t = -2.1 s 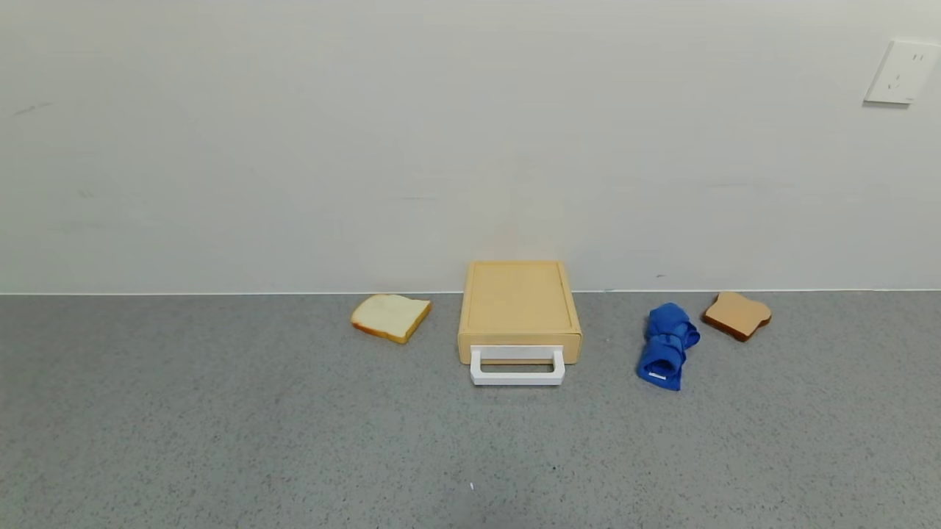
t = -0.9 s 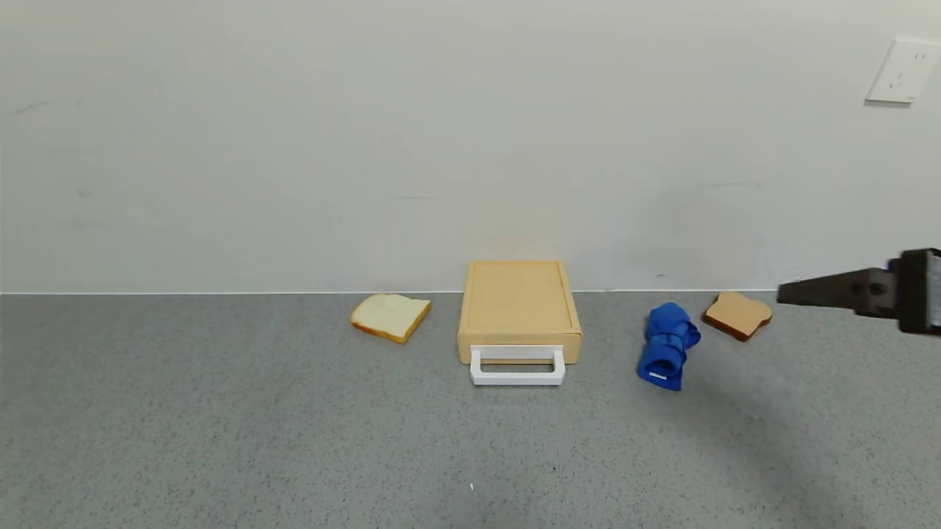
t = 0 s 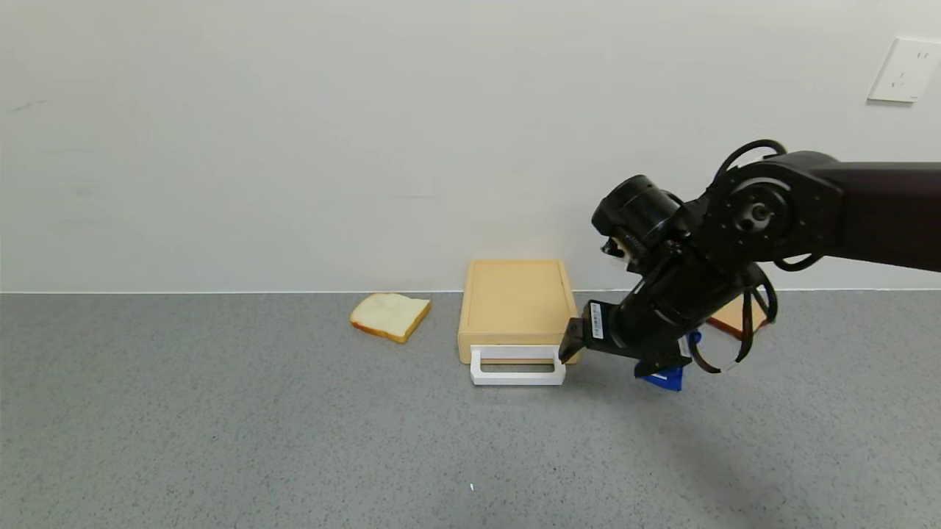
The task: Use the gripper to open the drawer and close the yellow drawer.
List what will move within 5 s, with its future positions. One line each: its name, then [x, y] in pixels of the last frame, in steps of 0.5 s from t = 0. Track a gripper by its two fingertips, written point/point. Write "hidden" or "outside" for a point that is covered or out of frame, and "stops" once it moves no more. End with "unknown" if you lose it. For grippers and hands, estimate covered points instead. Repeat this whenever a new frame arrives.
yellow drawer with white handle: [519, 322] [519, 322] [519, 322] [519, 322] [519, 322] [520, 324] [520, 336] [520, 347] [520, 362] [523, 380] [523, 395]
robot's right gripper: [566, 359]/[641, 373] [541, 375]/[608, 396] [543, 365]/[604, 387] [543, 359]/[601, 383] [545, 365]/[603, 387] [549, 376]/[608, 397] [556, 391]/[619, 410] [556, 410]/[623, 427] [556, 431]/[627, 448] [563, 453]/[638, 468] [565, 474]/[644, 488]

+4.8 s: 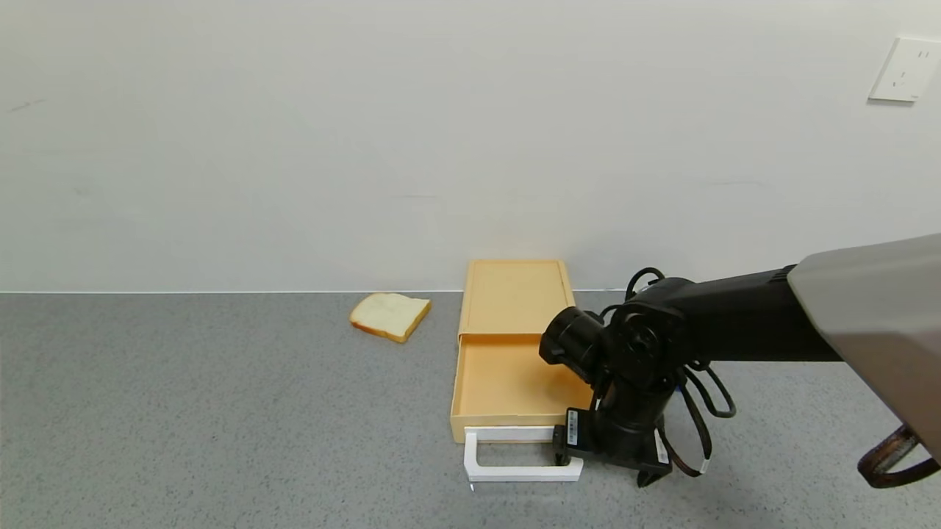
yellow drawer with white handle: [523, 391] [524, 402] [525, 411] stops
robot's right gripper: [566, 467]/[644, 481] [566, 481]/[646, 494] [570, 492]/[653, 504] [570, 455]/[655, 471] [605, 374]/[691, 394] [687, 428]/[758, 420] [793, 461]/[837, 434] [804, 468]/[845, 439] [803, 464]/[845, 436] [730, 389]/[791, 382] [638, 396]/[717, 401]

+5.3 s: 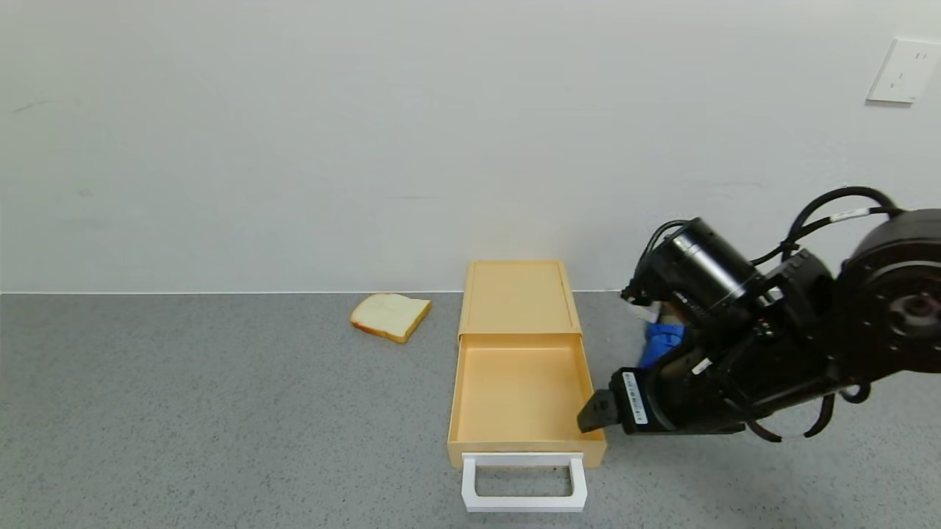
yellow drawer with white handle: [525, 411] [525, 411] [525, 411] [525, 411] [525, 409] [525, 401] [523, 386] [522, 374] [520, 362] [520, 353] [519, 345]
robot's right gripper: [589, 425]/[671, 424] [550, 461]/[631, 455] [539, 469]/[618, 464] [535, 477]/[612, 471] [529, 467]/[605, 463] [524, 450]/[597, 447] [514, 429]/[584, 427] [513, 409]/[581, 410] [508, 406]/[575, 408] [507, 398]/[574, 400] [506, 376]/[569, 381]

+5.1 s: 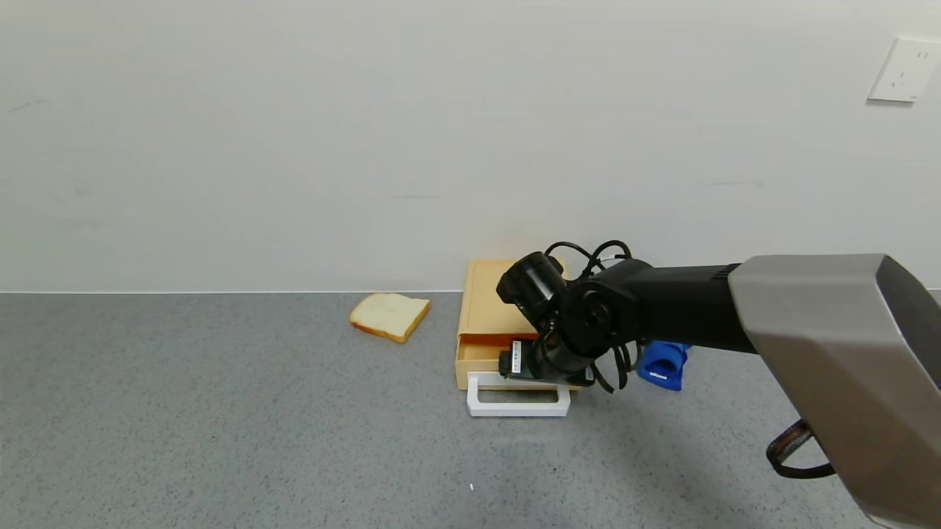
yellow drawer with white handle: [519, 344] [519, 332] [519, 323] stops
robot's right gripper: [505, 374]/[568, 379] [503, 357]/[562, 363] [501, 347]/[558, 353] [500, 346]/[558, 353] [499, 343]/[558, 349] [506, 338]/[573, 335] [548, 347]/[624, 327] [620, 353]/[692, 320] [709, 403]/[779, 359] [793, 417]/[861, 376] [940, 425]/outside

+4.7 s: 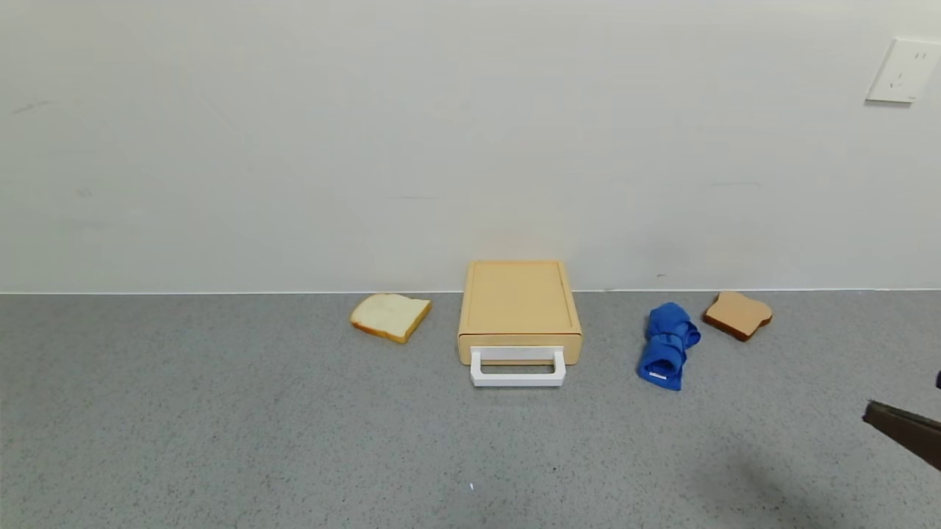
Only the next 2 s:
robot's right gripper: [859, 412]/[931, 381] outside outside outside outside

